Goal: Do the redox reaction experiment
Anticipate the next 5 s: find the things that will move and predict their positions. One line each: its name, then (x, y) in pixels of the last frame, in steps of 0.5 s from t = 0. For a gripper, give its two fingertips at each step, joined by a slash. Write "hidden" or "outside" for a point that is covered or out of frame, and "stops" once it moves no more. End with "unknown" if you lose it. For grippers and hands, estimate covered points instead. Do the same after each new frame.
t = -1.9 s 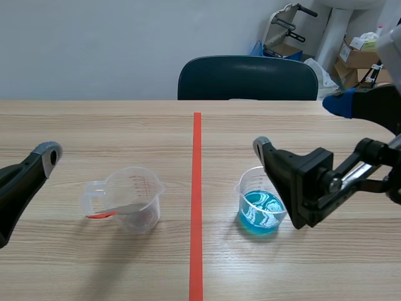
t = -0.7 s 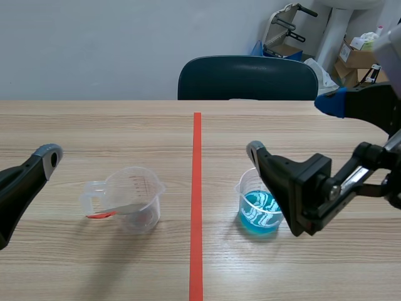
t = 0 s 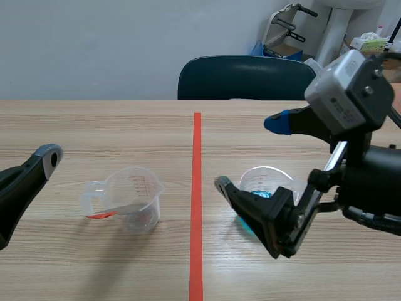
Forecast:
metal strip with red tape tab: (122, 211) (122, 211) (122, 211) (122, 211) (123, 207) (124, 194) (120, 173) (110, 150) (99, 132) (88, 114) (81, 103)
robot's left gripper: outside/(40, 138) outside/(29, 170) outside outside outside outside outside outside stops
robot's right gripper: (225, 180)/(269, 126) (176, 223)/(202, 150) (143, 240)/(157, 161) (98, 232)/(115, 156) (100, 207)/(110, 168) (102, 179)/(103, 177) (107, 156)/(107, 154) (83, 104)/(84, 103) (43, 29)/(45, 28) stops

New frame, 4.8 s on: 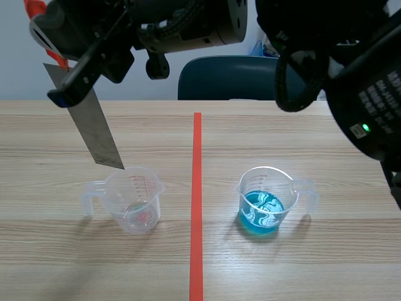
metal strip with red tape tab: (81, 103) (81, 102) (82, 102) (82, 102) (89, 104) (110, 101) (172, 102) (243, 104) (292, 103) (296, 96) (291, 101)
robot's left gripper: outside outside outside outside outside outside outside outside outside/(33, 164) (2, 96)/(33, 169) (8, 103)/(32, 179)
robot's right gripper: (45, 28)/(47, 26) (45, 28)/(47, 26) (45, 28)/(47, 26) (45, 28)/(47, 26) (49, 29)/(50, 28) (82, 30)/(83, 28) (166, 43)/(167, 41) (253, 48)/(254, 47) (302, 48)/(303, 46) (318, 13)/(319, 12) (300, 46)/(300, 45)

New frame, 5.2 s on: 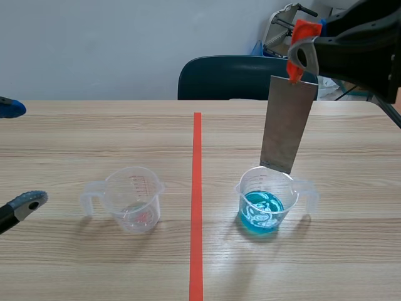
robot's left gripper: (8, 104)/(32, 179) (8, 103)/(32, 178) (13, 114)/(35, 191) (13, 114)/(35, 191) (13, 114)/(35, 191) (14, 114)/(35, 191) (13, 113)/(35, 190) (21, 142)/(25, 154) (33, 112)/(33, 112) (110, 118)/(110, 118) (172, 134)/(172, 134)

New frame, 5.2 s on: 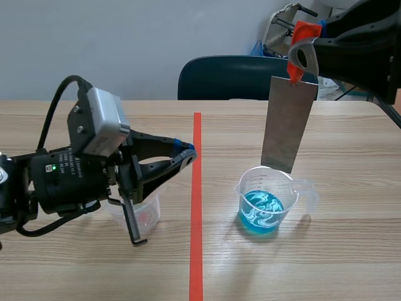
robot's left gripper: (185, 144)/(185, 144) (221, 156)/(221, 156) (232, 143)/(232, 143) (231, 144)/(231, 144) (212, 122)/(243, 168) (201, 144)/(229, 202) (199, 131)/(228, 197) (180, 128)/(207, 193) (166, 133)/(191, 194) stops

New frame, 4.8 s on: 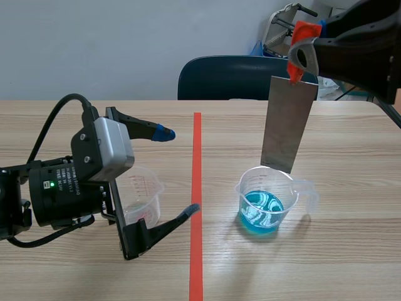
metal strip with red tape tab: (289, 107) (289, 107) (289, 107) (289, 107) (289, 107) (284, 110) (276, 137) (271, 169) (267, 187) stops
robot's right gripper: (299, 49)/(300, 48) (299, 49)/(300, 48) (299, 49)/(300, 48) (299, 49)/(300, 48) (298, 49)/(299, 48) (292, 54)/(293, 53) (284, 85)/(284, 84) (283, 124)/(283, 123) (271, 156)/(271, 155) stops

